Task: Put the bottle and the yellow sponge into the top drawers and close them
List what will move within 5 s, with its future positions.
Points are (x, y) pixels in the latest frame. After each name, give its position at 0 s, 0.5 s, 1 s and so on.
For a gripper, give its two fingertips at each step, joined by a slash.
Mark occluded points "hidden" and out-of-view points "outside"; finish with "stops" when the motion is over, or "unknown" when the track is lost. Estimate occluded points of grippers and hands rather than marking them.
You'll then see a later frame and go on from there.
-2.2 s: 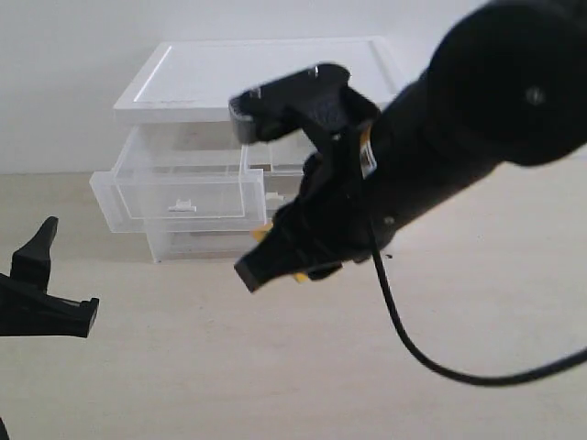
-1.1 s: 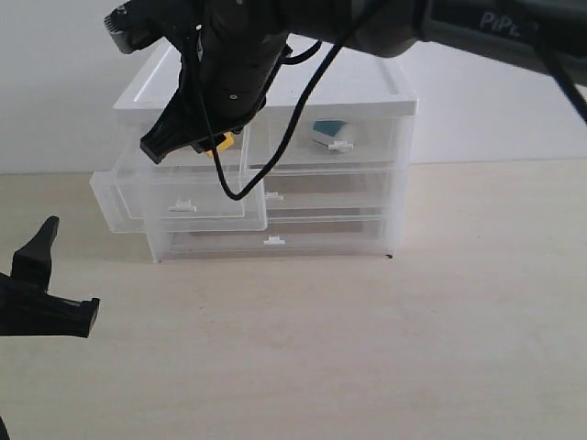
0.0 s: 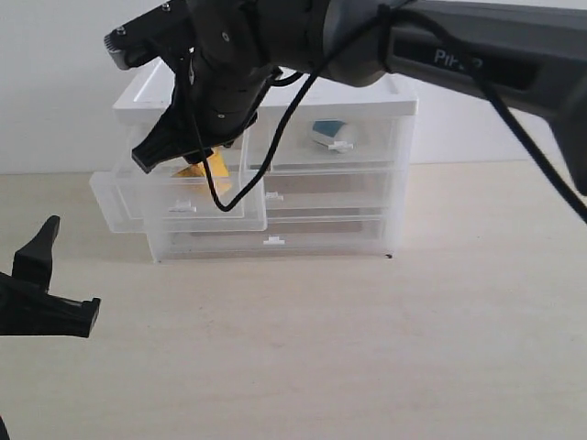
yellow sponge: (203, 171) (203, 171) (203, 171) (203, 171) (203, 171) (202, 168) (202, 159) (206, 148) (212, 140) (219, 139) (228, 143)
small clear plastic drawer: (183, 181) (183, 181) (183, 181) (183, 181) (183, 180) (179, 175) (180, 166) (192, 155) (203, 147) (211, 144) (220, 147)
white plastic drawer cabinet: (269, 148) (269, 148) (269, 148) (269, 148) (269, 148) (269, 148) (269, 148) (269, 148) (271, 148) (274, 149) (283, 151)
robot's left gripper: outside/(48, 224) outside/(47, 224) (20, 205)/(72, 210) (61, 202)/(107, 209) (89, 206)/(132, 213) (68, 188)/(111, 196) (89, 161)/(131, 169) (109, 152)/(150, 160) (126, 135)/(165, 141) (130, 131)/(169, 136) (138, 135)/(176, 144)
robot's right gripper: (186, 152)/(213, 133) (228, 140)/(266, 126) (248, 230)/(284, 214) (238, 237)/(274, 222) (243, 240)/(277, 226) (231, 210)/(264, 197) (232, 187)/(264, 175) (242, 161)/(274, 151) (244, 166)/(274, 156) (253, 166)/(283, 155) (259, 176)/(289, 164)

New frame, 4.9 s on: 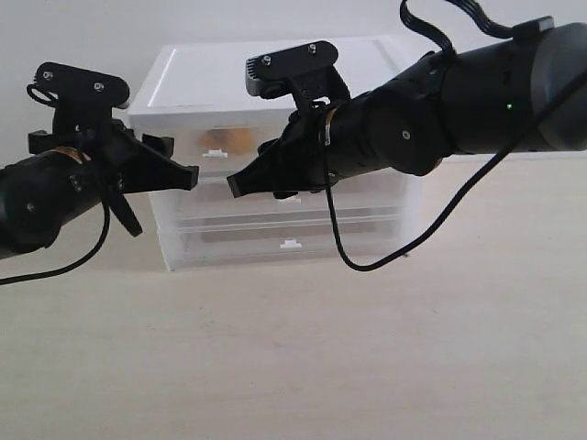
robot's left gripper: (138, 134)/(176, 143) (121, 102)/(163, 113) (79, 136)/(101, 141) (145, 158)/(172, 164) (183, 138)/(206, 143) (177, 144)/(198, 149) (169, 132)/(191, 139) (136, 138)/(153, 142) (104, 144)/(116, 147) (114, 198)/(120, 200) (116, 204)/(122, 207)
robot's right gripper: (259, 176)/(289, 164) (260, 177)/(290, 166) (305, 186)/(334, 177) (323, 161)/(326, 160) (315, 164)/(315, 164) (313, 161)/(313, 161) (320, 153)/(320, 153) (323, 161)/(324, 161) (375, 146)/(375, 146) (454, 188)/(454, 188) (473, 233)/(473, 233)

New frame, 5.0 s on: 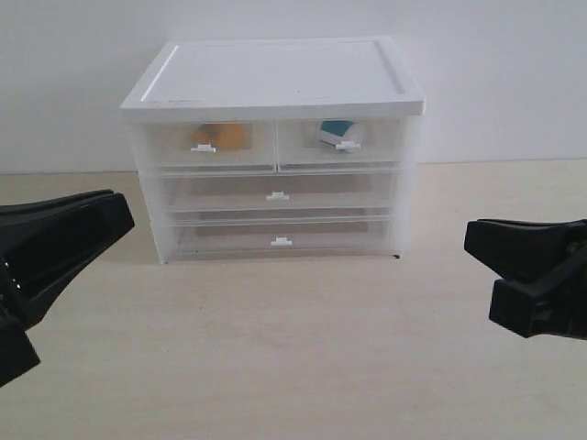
robot's left gripper: (116, 204)/(122, 207) outside outside outside outside stops
robot's right gripper: (473, 233)/(473, 233) (473, 233)/(473, 233) (473, 233)/(473, 233) (473, 233)/(473, 233) (473, 233)/(473, 233) (473, 233)/(473, 233) (473, 233)/(473, 233) (477, 232)/(477, 232) outside outside outside

